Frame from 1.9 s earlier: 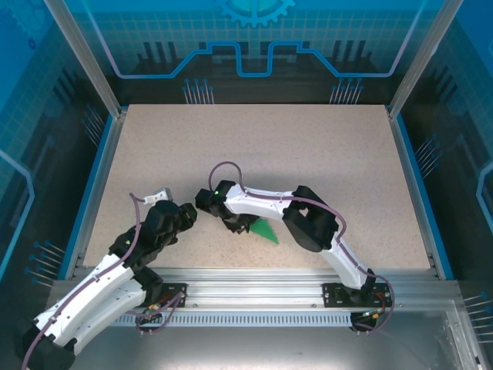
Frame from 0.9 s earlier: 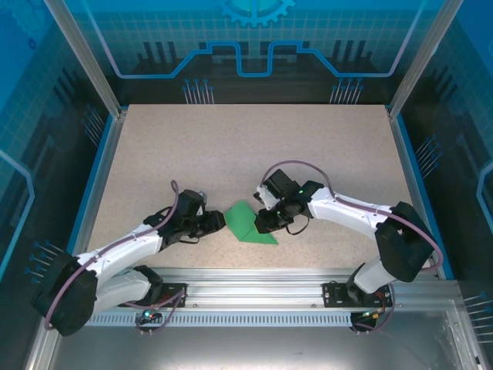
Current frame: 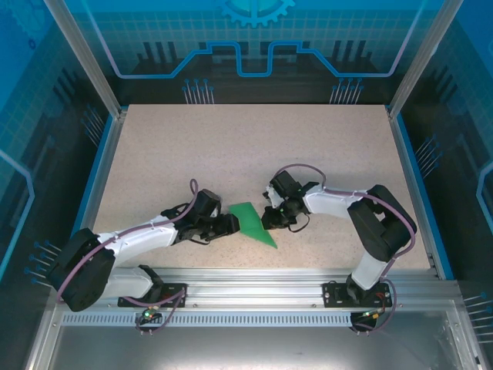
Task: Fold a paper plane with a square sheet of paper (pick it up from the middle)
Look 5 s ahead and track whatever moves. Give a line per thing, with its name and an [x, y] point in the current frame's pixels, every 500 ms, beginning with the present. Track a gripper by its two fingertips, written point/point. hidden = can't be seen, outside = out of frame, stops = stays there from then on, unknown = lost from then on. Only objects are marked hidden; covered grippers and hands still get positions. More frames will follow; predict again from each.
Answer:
green folded paper: [250, 223] [250, 223] [252, 220] [254, 218] [255, 217] [255, 216] [255, 215] [257, 213] stops
robot's left gripper: [223, 232]/[237, 228] [232, 233]/[247, 227] [247, 227]/[251, 225] [252, 219]/[252, 219] [250, 220]/[252, 220] [249, 220]/[254, 219] [250, 222]/[254, 221] [254, 217]/[254, 217] stops
robot's right gripper: [265, 227]/[267, 227] [265, 228]/[268, 228] [265, 228]/[268, 228] [272, 222]/[277, 222] [268, 227]/[271, 226] [265, 228]/[267, 228] [265, 227]/[267, 227] [265, 223]/[269, 222] [260, 232]/[269, 226] stops

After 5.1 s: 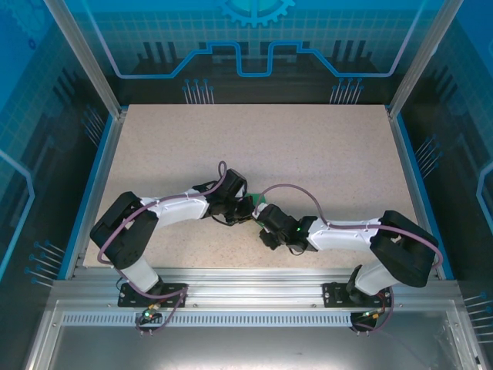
robot's left gripper: [254, 218]/[255, 217] [248, 214]/[259, 210] [245, 213]/[254, 210] [254, 216]/[261, 213] [251, 212]/[259, 209] [234, 207]/[248, 203] [251, 212]/[261, 209] [259, 213]/[269, 209] stops

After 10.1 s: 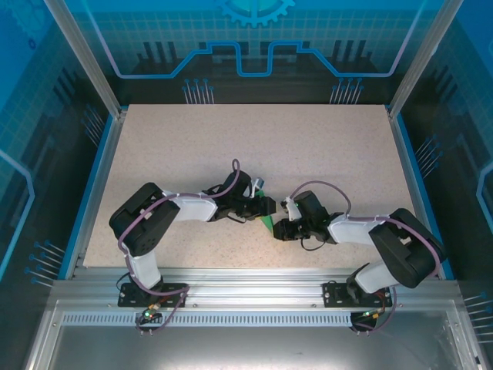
robot's right gripper: [273, 233]/[274, 233] [272, 231]/[272, 231] [272, 231]/[274, 231] [274, 231]/[279, 231] [271, 230]/[277, 230] [275, 230]/[277, 230] [276, 230]/[276, 230] [276, 229]/[277, 229] [276, 229]/[276, 229] [275, 229]/[277, 229] [277, 223]/[278, 223]

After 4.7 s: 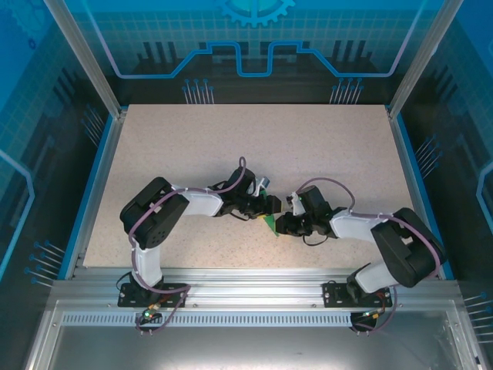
robot's left gripper: [270, 214]/[282, 211] [271, 213]/[282, 211] [270, 214]/[282, 211] [270, 214]/[282, 211] [270, 214]/[282, 211] [271, 214]/[282, 211] [270, 213]/[282, 210] [264, 205]/[275, 202] [258, 197]/[269, 195] [249, 180]/[259, 177] [254, 189]/[264, 187]

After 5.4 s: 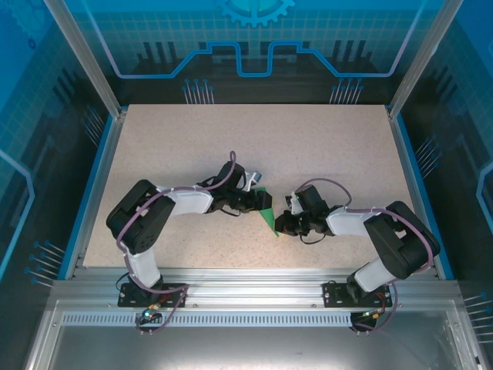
green folded paper: [263, 205] [263, 205] [263, 205] [266, 209] [271, 215] [272, 215] [272, 214] [272, 214] [272, 214] [268, 209] [269, 207]
robot's left gripper: [263, 207]/[273, 206] [265, 208]/[273, 206] [265, 208]/[273, 206] [265, 208]/[272, 207] [264, 208]/[272, 206] [259, 197]/[269, 195] [272, 220]/[282, 219] [261, 205]/[271, 203] [251, 198]/[261, 195] [263, 201]/[272, 200] [268, 214]/[275, 212]
robot's right gripper: [275, 228]/[276, 229] [276, 229]/[277, 229] [270, 226]/[272, 227] [272, 233]/[274, 234] [280, 242]/[282, 243] [280, 242]/[281, 243] [278, 242]/[280, 242] [279, 242]/[280, 242] [279, 241]/[280, 242] [273, 233]/[275, 234] [274, 233]/[275, 234]

